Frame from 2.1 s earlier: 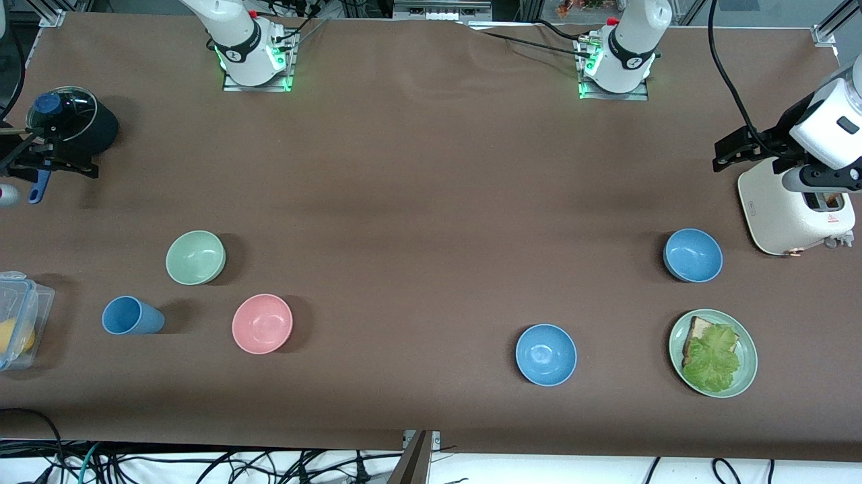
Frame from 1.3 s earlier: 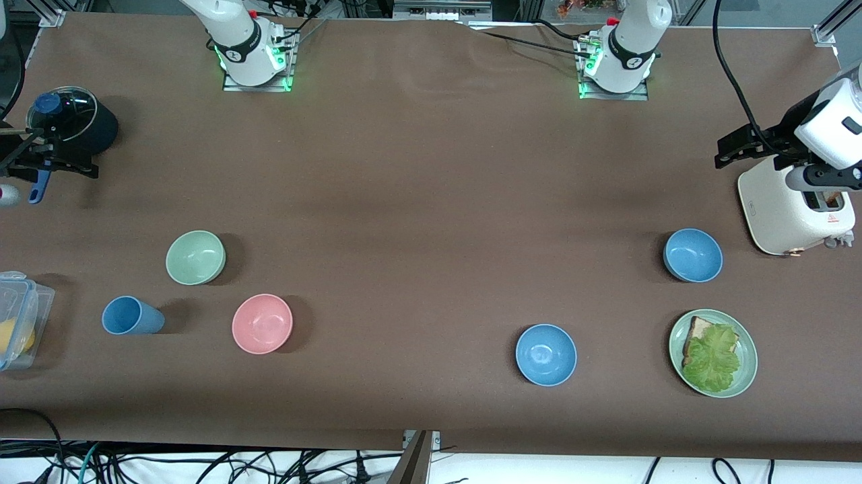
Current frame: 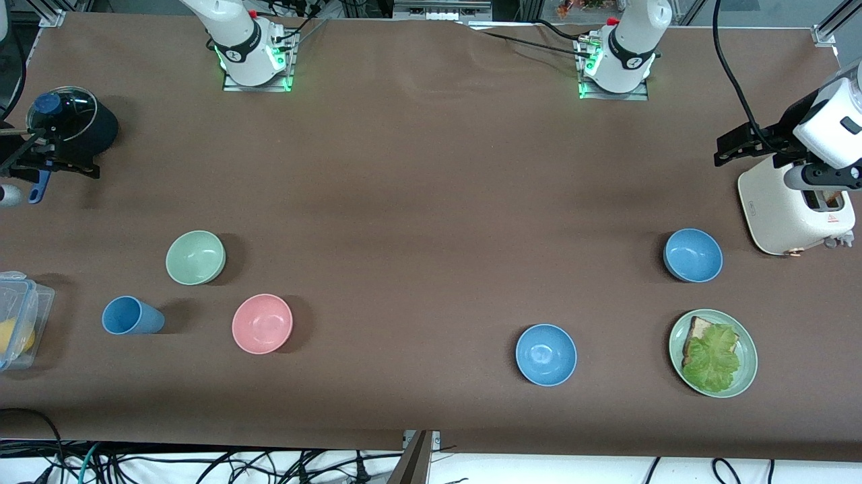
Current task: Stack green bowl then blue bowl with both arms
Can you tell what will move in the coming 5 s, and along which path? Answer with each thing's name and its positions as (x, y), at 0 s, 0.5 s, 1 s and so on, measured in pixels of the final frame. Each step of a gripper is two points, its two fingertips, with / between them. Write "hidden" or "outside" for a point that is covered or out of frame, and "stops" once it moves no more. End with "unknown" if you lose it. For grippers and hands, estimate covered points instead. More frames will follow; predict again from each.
robot's left gripper: (718, 160)/(773, 161) (719, 160)/(773, 160) (718, 159)/(772, 160) (704, 145)/(757, 147) stops
robot's right gripper: (40, 177)/(95, 173) (40, 177)/(95, 173) (40, 177)/(95, 173) (40, 178)/(95, 174) (52, 187)/(105, 183) (65, 214)/(112, 214) (113, 250)/(151, 250) (142, 259)/(177, 261) (159, 262)/(192, 264) (173, 261)/(189, 262) (182, 263)/(184, 263)

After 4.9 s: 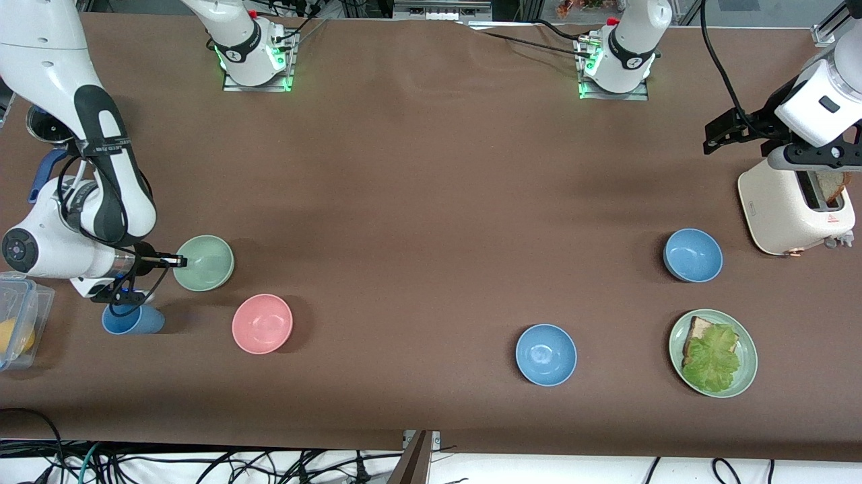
green bowl: (203, 263) (232, 265) (318, 254) (403, 241) (440, 234) (454, 230) stops
robot's left gripper: (707, 148)/(761, 150) (706, 148)/(760, 150) (707, 148)/(760, 150) (707, 148)/(760, 150) (707, 148)/(760, 150) (710, 149)/(763, 150) (712, 151)/(764, 151) (723, 159)/(775, 157) (739, 196)/(787, 190) (725, 232)/(766, 227) (722, 246)/(760, 242)
robot's right gripper: (182, 262)/(184, 262) (204, 263)/(206, 263) (303, 249)/(305, 249) (391, 237)/(392, 237) (430, 226)/(431, 226) (435, 224)/(437, 224) (431, 221)/(442, 224) (421, 229)/(451, 235) (319, 256)/(359, 257) (184, 260)/(224, 260) (98, 229)/(144, 230)

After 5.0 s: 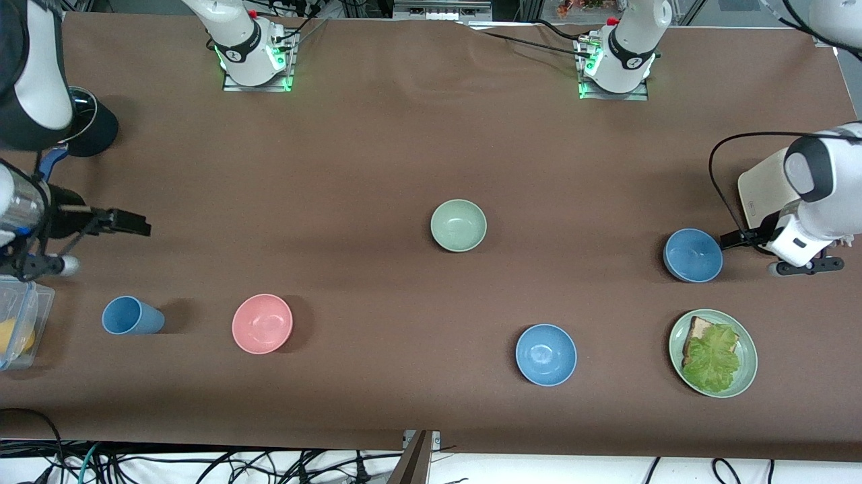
blue bowl: (692, 255) (692, 255) (680, 250) (668, 246) (609, 232) (513, 212) (478, 217) (465, 219) (460, 222) stops
robot's left gripper: (723, 246)/(760, 242) (702, 250)/(733, 247) (706, 249)/(714, 249) (708, 248)/(711, 248) (630, 238)/(633, 238) (533, 217)/(536, 218) (499, 219)/(502, 220) (488, 223)/(491, 223) (483, 223)/(486, 223) (477, 225)/(491, 226) (520, 230)/(557, 230)
robot's right gripper: (98, 229)/(145, 230) (37, 191)/(94, 195) (21, 183)/(79, 185) (29, 185)/(86, 186) stops

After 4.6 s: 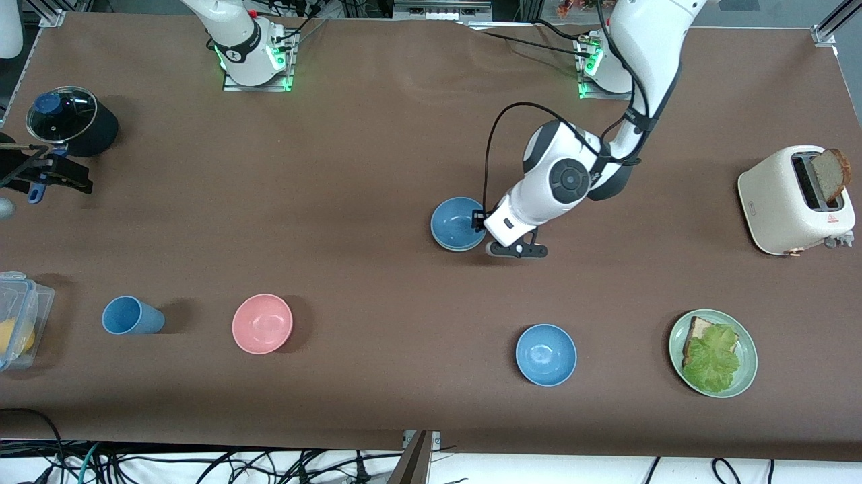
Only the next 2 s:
robot's left gripper: (477, 228)/(495, 229) (539, 232)/(577, 231) (636, 192)/(682, 188) (697, 161)/(749, 153) (703, 174)/(754, 165)

